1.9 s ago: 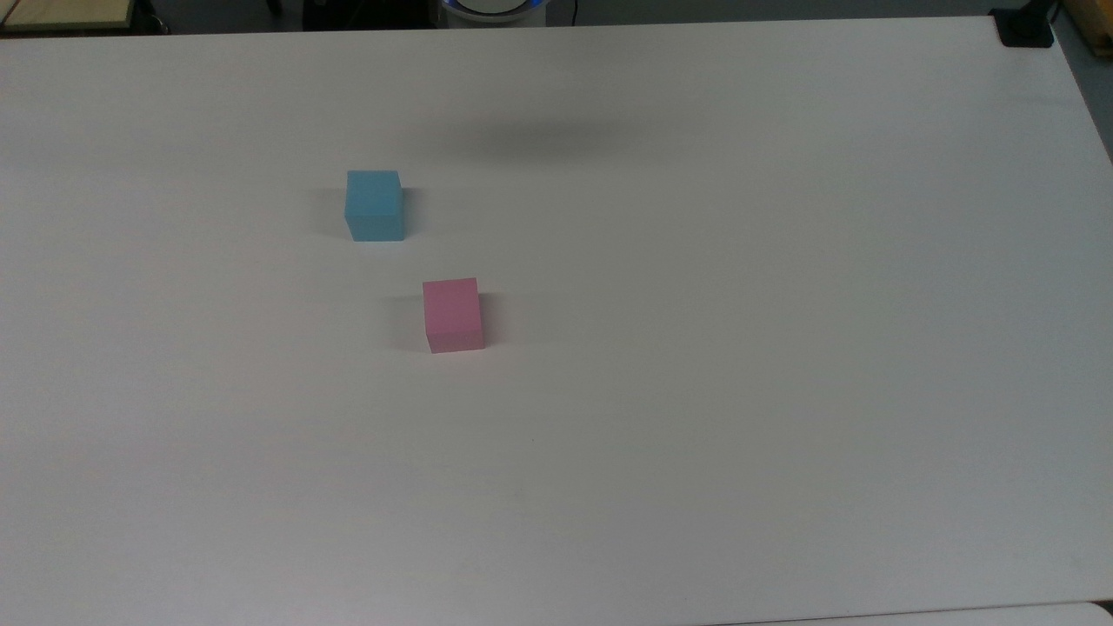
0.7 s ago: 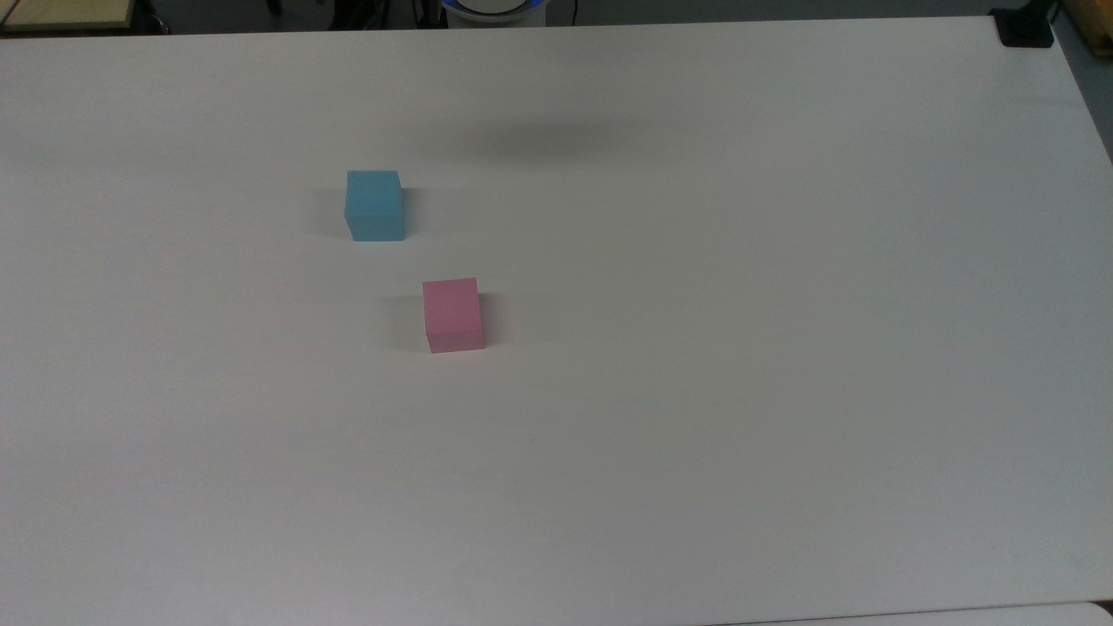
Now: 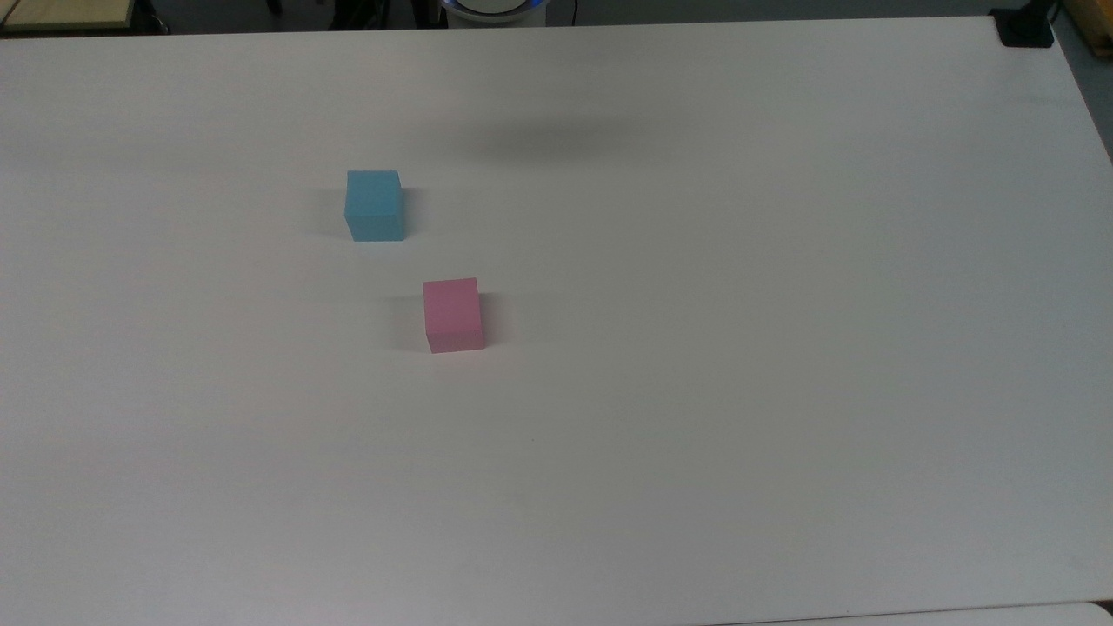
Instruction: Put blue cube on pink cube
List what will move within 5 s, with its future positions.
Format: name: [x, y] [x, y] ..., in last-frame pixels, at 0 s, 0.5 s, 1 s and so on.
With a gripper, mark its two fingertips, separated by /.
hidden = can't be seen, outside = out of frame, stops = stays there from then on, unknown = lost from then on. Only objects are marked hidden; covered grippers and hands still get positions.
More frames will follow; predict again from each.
blue cube: [374, 205] [374, 205] [374, 205] [374, 205] [374, 205] [374, 205] [374, 205] [374, 205] [370, 200] [360, 171] [359, 124]
robot gripper: outside outside outside [255, 39]/[360, 46] [285, 91]/[380, 96] [312, 133]/[399, 136] [328, 168]/[411, 171] [331, 186]/[412, 190] [340, 192]/[399, 198] [330, 160]/[388, 171] [324, 110]/[388, 123]

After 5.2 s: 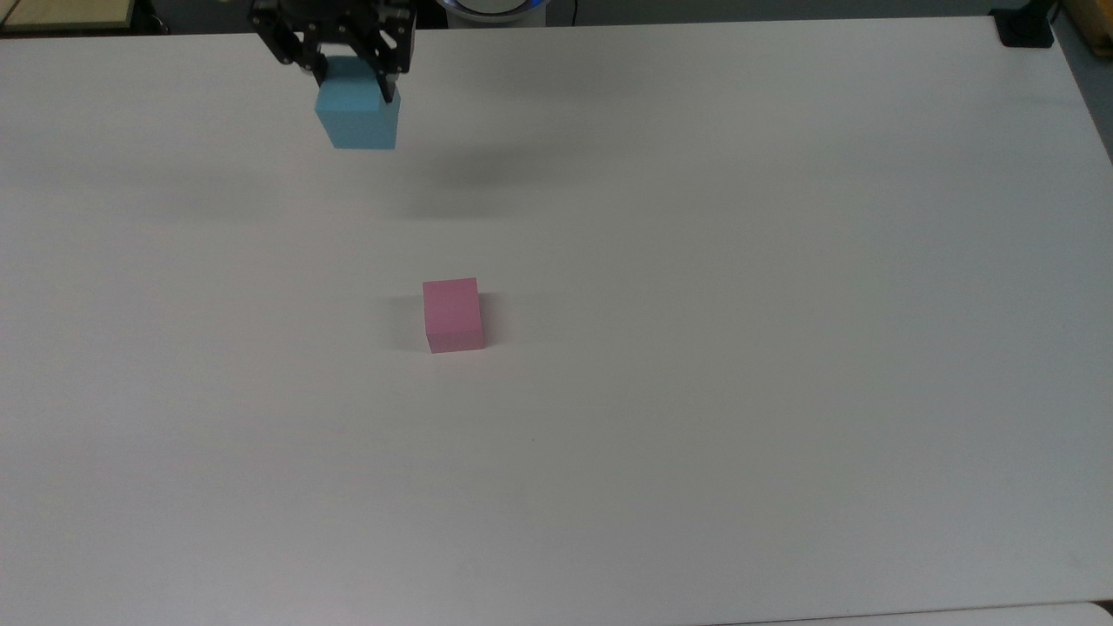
blue cube: [358, 103] [381, 91] [409, 141] [453, 213] [467, 254] [457, 282] [451, 285] stops
robot gripper: [322, 87]/[388, 101] [343, 74]/[416, 88] [373, 126]/[444, 140] [421, 202]/[486, 213] [436, 246]/[498, 254] [428, 275]/[489, 282] [423, 278]/[481, 283] [411, 278]/[478, 286] [395, 271]/[486, 283] [369, 237]/[465, 253] [305, 125]/[411, 150]

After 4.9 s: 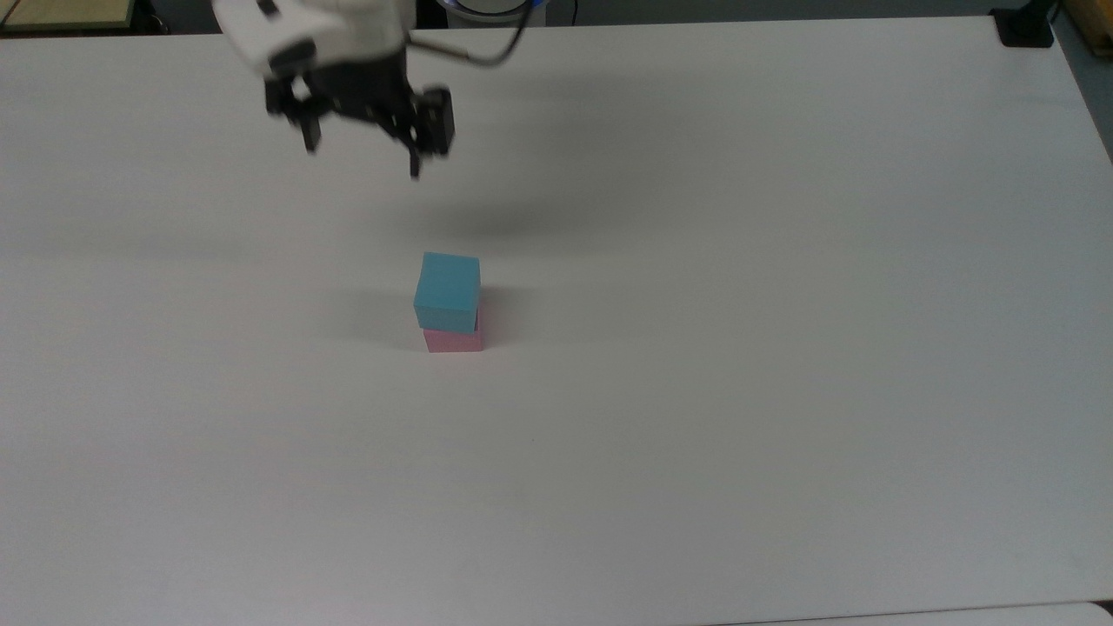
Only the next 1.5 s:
robot gripper: [311, 151]/[416, 176] [285, 38]/[395, 64] outside outside

